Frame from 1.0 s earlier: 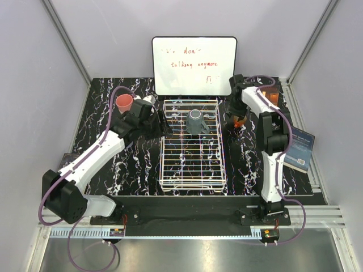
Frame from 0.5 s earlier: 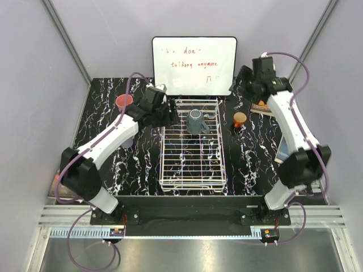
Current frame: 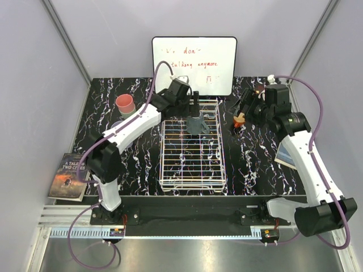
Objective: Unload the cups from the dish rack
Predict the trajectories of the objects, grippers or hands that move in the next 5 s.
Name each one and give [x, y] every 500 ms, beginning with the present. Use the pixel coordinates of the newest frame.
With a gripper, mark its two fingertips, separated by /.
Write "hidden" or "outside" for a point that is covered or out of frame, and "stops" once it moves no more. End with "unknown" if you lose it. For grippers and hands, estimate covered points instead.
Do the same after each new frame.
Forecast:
grey-blue mug: [196, 122] [196, 122] [196, 122] [197, 124] [192, 116] [199, 108] [200, 108] [205, 112] [207, 117] [207, 128] [234, 124]
robot's left gripper: [179, 113]/[198, 113] [189, 112]/[207, 112] [190, 117]/[203, 117] [190, 118]/[204, 118] [186, 111]/[196, 106] [194, 105]/[196, 99] [198, 105]/[198, 100] [204, 111]/[204, 107] [204, 113]/[205, 110] [198, 103]/[199, 98] [188, 109]/[193, 103]
robot's right gripper: [229, 111]/[245, 118] [230, 116]/[245, 123] [230, 120]/[245, 127] [230, 120]/[245, 127] [228, 117]/[242, 125] [215, 111]/[222, 117] [212, 103]/[216, 108] [211, 103]/[211, 104] [212, 107]/[212, 107] [209, 119]/[209, 119] [233, 112]/[233, 112]

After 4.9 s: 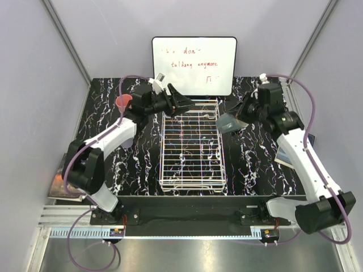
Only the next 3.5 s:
grey-blue mug: [232, 122] [253, 138] [248, 139] [246, 139] [243, 138] stops
robot's left gripper: [189, 108]/[194, 103] [174, 118]/[183, 114] [175, 128]/[185, 125] [173, 132]/[183, 129] stops
robot's right gripper: [230, 113]/[230, 113] [251, 128]/[251, 128] [245, 131]/[245, 131] [243, 128]/[243, 128] [240, 130]/[240, 130] [233, 134]/[237, 135] [233, 132]/[239, 134] [232, 125]/[242, 129]

